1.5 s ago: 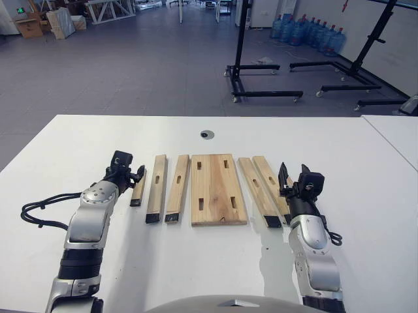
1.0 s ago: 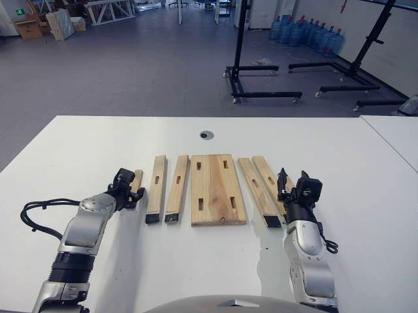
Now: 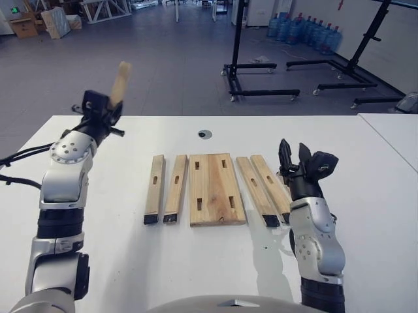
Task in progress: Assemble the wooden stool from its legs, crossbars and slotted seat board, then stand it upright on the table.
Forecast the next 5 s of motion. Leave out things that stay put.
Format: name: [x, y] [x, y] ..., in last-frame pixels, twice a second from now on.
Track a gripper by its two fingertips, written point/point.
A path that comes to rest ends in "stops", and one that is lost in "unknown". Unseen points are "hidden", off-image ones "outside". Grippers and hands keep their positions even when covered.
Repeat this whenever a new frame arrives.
short wooden crossbar: [118, 90] [164, 125] [210, 160] [252, 154] [276, 160] [269, 168] stops
left gripper: [108, 100]/[122, 101] [154, 129]/[166, 135] [201, 158]/[209, 170] [184, 112]/[194, 117] [143, 107]/[156, 104] [133, 126]/[147, 122] [136, 128]/[150, 125] [136, 129]/[150, 126] [138, 130]/[152, 128] [142, 131]/[155, 129] [140, 135]/[154, 133]
right gripper: [283, 139]/[301, 143] [254, 133]/[266, 137] [225, 127]/[231, 131] [271, 129]/[276, 133] [288, 139]/[295, 141] [274, 146]/[283, 147] [267, 159]/[276, 159] [261, 153]/[272, 152] [264, 119]/[274, 118] [259, 127]/[268, 125] [262, 157]/[274, 155]

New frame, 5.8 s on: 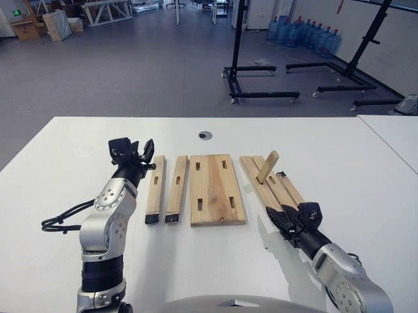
short wooden crossbar: [267, 168] [263, 168] [265, 159] [251, 135] [243, 121] [237, 124] [218, 128] [202, 136] [195, 162] [194, 159] [192, 149]
slotted wooden seat board: [216, 189] [216, 189] [216, 189] [216, 189] [216, 189] [216, 189] [216, 189] [216, 189] [216, 189] [214, 182] [213, 179]
slotted wooden leg: [263, 189] [263, 189] [265, 178] [241, 149] [221, 132] [213, 138] [198, 144] [180, 149] [172, 172] [169, 164] [166, 149]
left gripper: [138, 141]/[152, 139] [141, 142]/[155, 139] [146, 138]/[160, 136] [174, 122]/[183, 121] [192, 110]/[198, 109] [187, 108]/[193, 107] [175, 108]/[181, 108] [154, 116]/[161, 115] [149, 138]/[155, 138] [147, 132]/[156, 130] [145, 119]/[155, 117]
right gripper: [266, 207]/[282, 205] [262, 206]/[279, 203] [266, 197]/[282, 193] [248, 176]/[265, 169] [232, 167]/[249, 157] [226, 174]/[242, 163] [227, 174]/[244, 163] [243, 170]/[259, 161] [255, 166]/[272, 158] [251, 166]/[269, 158] [248, 167]/[265, 160]

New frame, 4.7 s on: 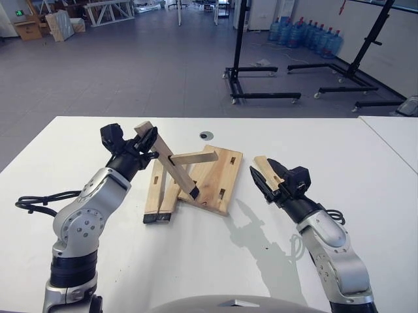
short wooden crossbar: [193, 158] [191, 143] [190, 153] [199, 169] [202, 173] [203, 173] [201, 173] [195, 173] [195, 173] [195, 173] [200, 175]
slotted wooden leg: [155, 189] [155, 188] [154, 188] [153, 189] [152, 189] [152, 189] [151, 188] [147, 186] [146, 186] [141, 186] [152, 167]
slotted wooden leg: [174, 188] [173, 188] [172, 188] [172, 187] [172, 187] [172, 187] [170, 186] [166, 183] stops
slotted wooden leg: [168, 160] [165, 141] [166, 152] [171, 158] [173, 160] [173, 161] [172, 159] [168, 153] [168, 153] [168, 153] [172, 156]
left gripper: [146, 129]/[156, 127] [144, 112]/[154, 110] [144, 123]/[155, 121] [155, 137]/[168, 135] [167, 127]/[182, 130] [180, 111]/[196, 120] [167, 114]/[184, 123] [115, 146]/[133, 147] [131, 171]/[148, 173] [132, 185]/[148, 189] [142, 170]/[157, 175]
right gripper: [250, 166]/[268, 158] [247, 168]/[264, 160] [248, 168]/[264, 160] [246, 168]/[263, 160] [245, 167]/[263, 159] [244, 166]/[262, 158] [243, 166]/[261, 159] [242, 170]/[259, 163] [241, 172]/[259, 165] [239, 173]/[257, 166] [246, 155]/[262, 150]

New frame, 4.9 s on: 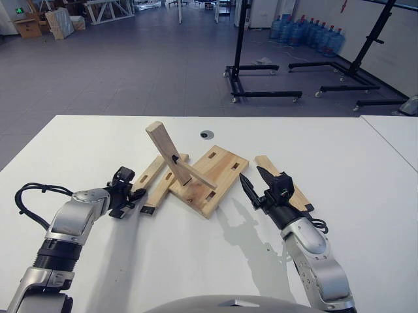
short wooden crossbar: [195, 173] [219, 183] [229, 188] [227, 189] [227, 189] [227, 189] [231, 183] [235, 177] [235, 171] stops
slotted wooden leg: [140, 185] [200, 93] [227, 106] [229, 115] [231, 114] [287, 117] [286, 131] [284, 145] [274, 156] [265, 155] [259, 155]
slotted wooden seat board: [210, 181] [219, 185] [221, 186] [219, 188] [219, 188] [219, 188] [220, 185] [221, 181] [221, 177] stops
slotted wooden leg: [168, 153] [186, 170] [197, 182] [193, 185] [193, 185] [194, 185] [201, 180] [208, 176] stops
left gripper: [132, 186]/[146, 190] [184, 106]/[202, 112] [206, 116]/[223, 128] [210, 120]/[225, 135] [212, 113]/[229, 132] [192, 125]/[199, 147] [201, 136]/[210, 157] [210, 148]/[220, 166] [209, 150]/[220, 165] [208, 151]/[219, 165] [205, 152]/[216, 166]
right gripper: [240, 173]/[257, 166] [269, 83]/[281, 83] [272, 77]/[280, 78] [254, 81]/[261, 83] [257, 81]/[265, 84] [314, 89]/[321, 92] [303, 104]/[314, 106] [292, 120]/[306, 120] [276, 134]/[292, 135] [263, 135]/[280, 136] [256, 136]/[272, 136]

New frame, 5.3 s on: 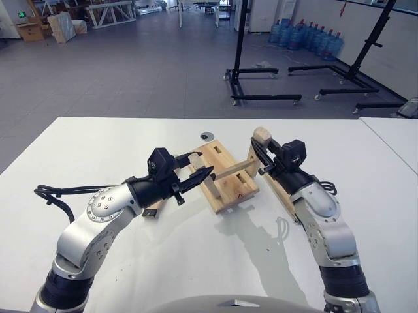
slotted wooden seat board: [221, 177] [221, 178] [221, 178] [221, 178] [221, 179] [218, 180] [215, 180] [211, 181] [209, 182] stops
left gripper: [202, 153]/[214, 167] [204, 155]/[217, 169] [205, 157]/[218, 170] [206, 158]/[219, 171] [208, 158]/[221, 171] [209, 159]/[223, 172] [209, 158]/[223, 172] [205, 155]/[218, 170] stops
right gripper: [252, 138]/[268, 137] [257, 140]/[273, 139] [257, 141]/[274, 139] [253, 145]/[270, 142] [251, 148]/[268, 145] [251, 141]/[268, 138] [252, 135]/[269, 132] [252, 132]/[269, 129] [250, 134]/[268, 131] [251, 130]/[269, 127] [252, 128]/[269, 126]

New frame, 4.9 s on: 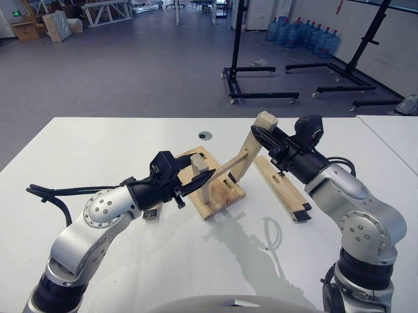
short wooden crossbar: [227, 168] [225, 170] [224, 169] [222, 167] [221, 165] [222, 161] [222, 160] [190, 165] [151, 170] [157, 166] [174, 161]
slotted wooden leg: [252, 148] [249, 155] [249, 155] [249, 154] [249, 153] [250, 153] [251, 153] [204, 168] [146, 187] [144, 182] [156, 172]
slotted wooden leg: [158, 185] [158, 185] [158, 185] [158, 185] [158, 185] [158, 185] [159, 184] [148, 178] [135, 172] [131, 169] [129, 169]
slotted wooden seat board: [207, 182] [208, 182] [208, 180] [209, 178] [210, 175] [214, 171] [216, 170] [203, 181] [187, 194] [194, 200] [206, 203]
slotted wooden leg: [202, 178] [201, 177] [199, 174] [197, 171] [195, 168] [195, 161] [195, 159] [173, 155] [147, 150] [163, 145] [189, 141]
left gripper: [204, 155]/[216, 170] [204, 153]/[215, 168] [208, 143]/[220, 160] [212, 130]/[227, 151] [217, 117]/[233, 142] [155, 65]/[179, 74] [146, 130]/[166, 130] [117, 134]/[136, 133] [78, 115]/[98, 115] [94, 107]/[113, 110] [124, 102]/[141, 109]
right gripper: [252, 126]/[270, 125] [252, 136]/[268, 134] [252, 131]/[267, 129] [252, 122]/[266, 119] [252, 113]/[265, 110] [292, 95]/[300, 96] [308, 130]/[321, 134] [269, 157]/[282, 156] [217, 179]/[228, 169] [220, 182]/[231, 172] [236, 180]/[248, 172]

